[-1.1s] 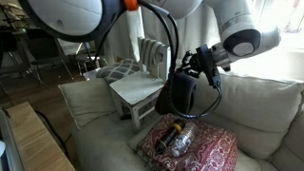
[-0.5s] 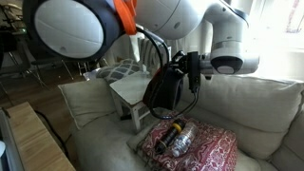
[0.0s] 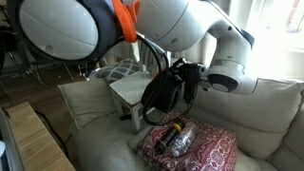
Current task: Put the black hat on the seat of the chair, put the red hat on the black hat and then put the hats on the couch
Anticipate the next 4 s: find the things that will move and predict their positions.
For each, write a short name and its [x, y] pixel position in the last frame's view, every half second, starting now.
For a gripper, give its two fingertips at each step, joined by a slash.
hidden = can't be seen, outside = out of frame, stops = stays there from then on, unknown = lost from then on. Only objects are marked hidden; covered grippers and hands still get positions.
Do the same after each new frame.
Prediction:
black hat: [162, 94] [170, 101] [177, 105] [183, 109] [187, 111] [192, 114] stops
red hat: [159, 90] [166, 96] [174, 100] [182, 103] [187, 105] [193, 108] [196, 109] stops
gripper: [166, 71]/[166, 70] [173, 83]/[173, 82] [187, 90]/[186, 89] [199, 97]/[198, 97] [218, 107]/[209, 102] [237, 98]/[217, 93] [246, 74]/[224, 71] [250, 58]/[226, 51] [231, 51]/[210, 40]

